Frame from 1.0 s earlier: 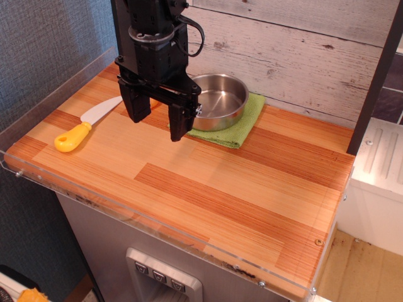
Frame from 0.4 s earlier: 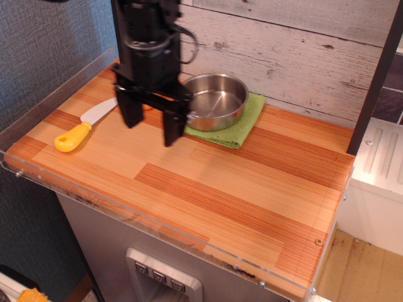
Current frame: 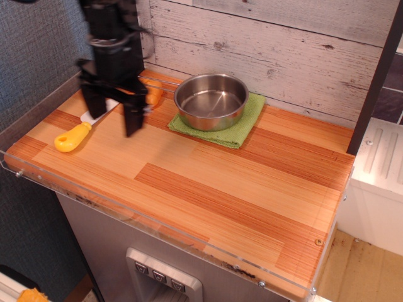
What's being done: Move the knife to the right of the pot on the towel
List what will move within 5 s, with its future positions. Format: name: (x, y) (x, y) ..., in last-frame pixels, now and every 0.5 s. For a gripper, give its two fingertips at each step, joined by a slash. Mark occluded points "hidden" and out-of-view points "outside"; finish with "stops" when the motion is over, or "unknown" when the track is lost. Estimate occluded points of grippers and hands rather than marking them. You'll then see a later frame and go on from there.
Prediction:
toy knife with yellow handle: (86, 125) (86, 125) (86, 125) (85, 128) (77, 115) (147, 127) (217, 140) (251, 150) (285, 160) (269, 168) (269, 169)
black robot gripper: (97, 117)/(130, 135) (69, 124)/(101, 139) (59, 135)/(91, 148) (65, 138)/(85, 148) (57, 130)/(76, 140) (125, 144)/(148, 154) (193, 157)/(220, 169) (229, 165)/(254, 177) (264, 172)/(289, 185) (240, 170)/(272, 184) (182, 142)/(225, 156)

